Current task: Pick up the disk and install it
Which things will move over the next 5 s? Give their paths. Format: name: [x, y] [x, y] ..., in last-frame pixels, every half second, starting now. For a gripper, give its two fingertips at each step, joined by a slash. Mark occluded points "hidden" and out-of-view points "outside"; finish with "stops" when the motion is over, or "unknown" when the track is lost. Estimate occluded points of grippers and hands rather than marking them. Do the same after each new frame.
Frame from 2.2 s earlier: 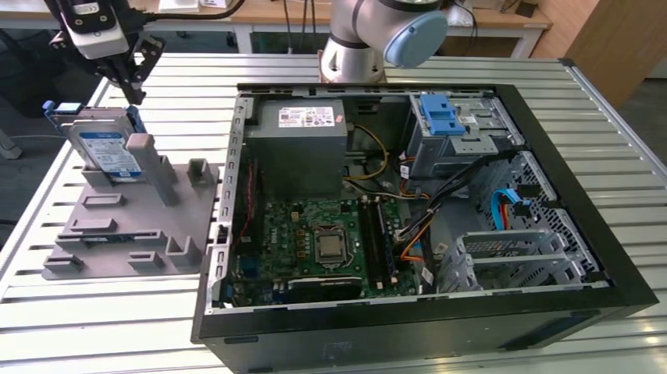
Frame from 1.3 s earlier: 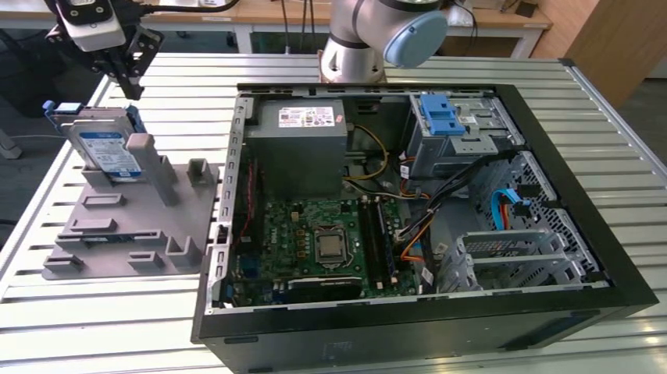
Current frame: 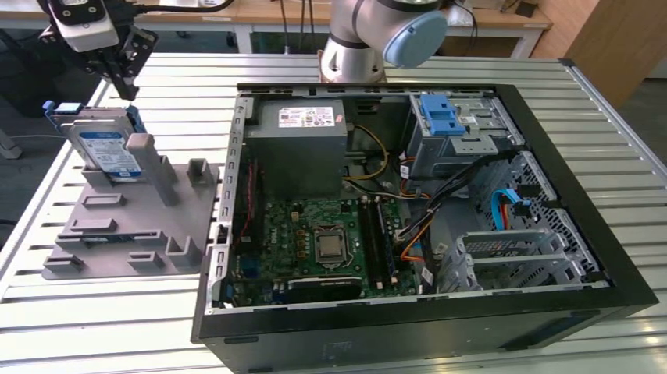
gripper: [133, 97]/[133, 97] [131, 97]/[131, 97] [129, 98]/[128, 98] [124, 99]/[124, 99] [120, 99]/[120, 99] [119, 100]/[119, 100] [119, 100]/[118, 100] [117, 100]/[116, 100] stops

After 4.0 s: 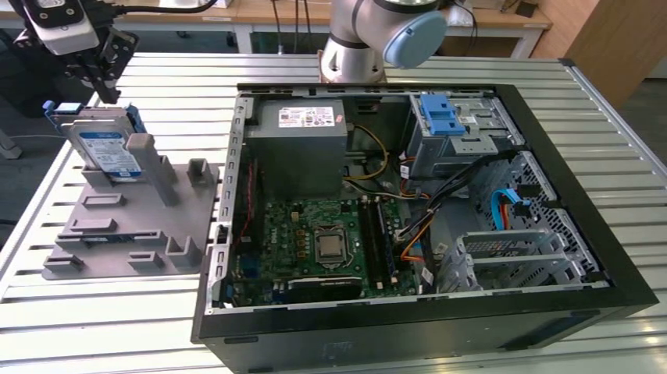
gripper: [115, 100]/[114, 100] [114, 100]/[114, 100] [113, 100]/[113, 100] [111, 100]/[110, 100] [107, 101]/[107, 101] [103, 101]/[103, 101] [99, 102]/[99, 102] [93, 102]/[92, 102] stops

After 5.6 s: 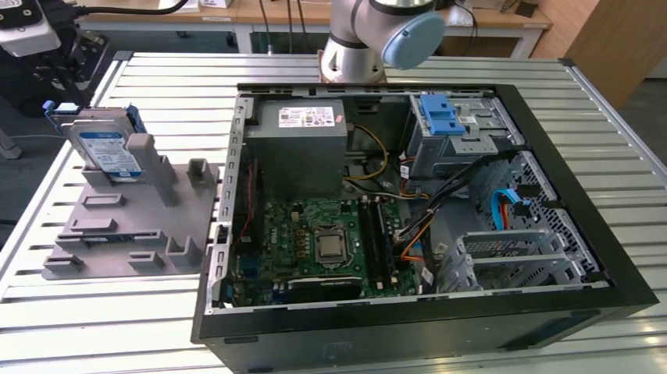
gripper: [88, 102]/[87, 102] [81, 102]/[81, 102] [75, 102]/[75, 102] stops

